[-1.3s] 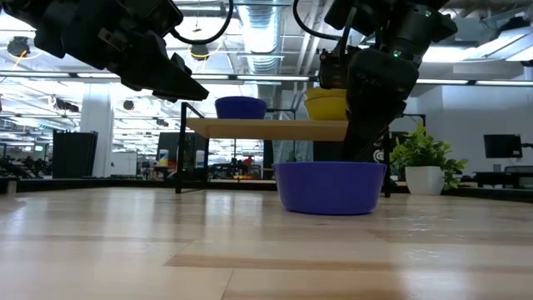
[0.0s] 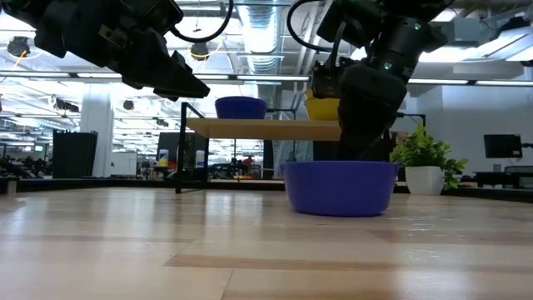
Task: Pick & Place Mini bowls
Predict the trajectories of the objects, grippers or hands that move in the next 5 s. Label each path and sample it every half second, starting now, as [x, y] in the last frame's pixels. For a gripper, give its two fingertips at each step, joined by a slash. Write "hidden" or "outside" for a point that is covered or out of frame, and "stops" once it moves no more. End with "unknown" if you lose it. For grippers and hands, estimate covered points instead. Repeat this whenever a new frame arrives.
purple mini bowl: [340, 188] [309, 149] [300, 115] [304, 119] [304, 116] [301, 107] [295, 101] [251, 66] [232, 25] [249, 75] [245, 83]
robot's left gripper: [209, 90]/[205, 87] [208, 84]/[196, 83] [244, 83]/[227, 104] [268, 98]/[253, 117] [268, 103]/[258, 116] [262, 107]/[261, 108] [260, 114]/[260, 114] [230, 64]/[230, 64] outside [249, 67]/[250, 67] [246, 78]/[246, 78]
robot's right gripper: [335, 174]/[335, 174] [311, 146]/[311, 146] [301, 123]/[301, 123] [307, 126]/[307, 127] [305, 124]/[305, 124] [300, 119]/[300, 119] [306, 86]/[305, 100] [320, 3]/[320, 18] outside outside outside/[353, 6]

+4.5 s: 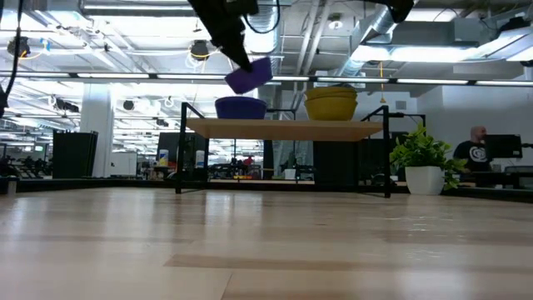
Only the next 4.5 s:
purple mini bowl: [249, 75] [245, 83] [242, 93] [242, 106] stops
robot's left gripper: [249, 67]/[250, 67] [246, 78]/[246, 78] [241, 80]/[242, 81] [240, 80]/[241, 81] [241, 48]/[241, 44] [177, 24]/[174, 16] [151, 55]/[148, 48] [152, 84]/[148, 77] [151, 97]/[148, 89] [151, 98]/[148, 90]
robot's right gripper: outside outside/[353, 6] outside/[353, 6] outside/[353, 6] outside outside outside/[377, 13] [419, 36]/[410, 49] [422, 65]/[414, 76] [421, 70]/[413, 82]

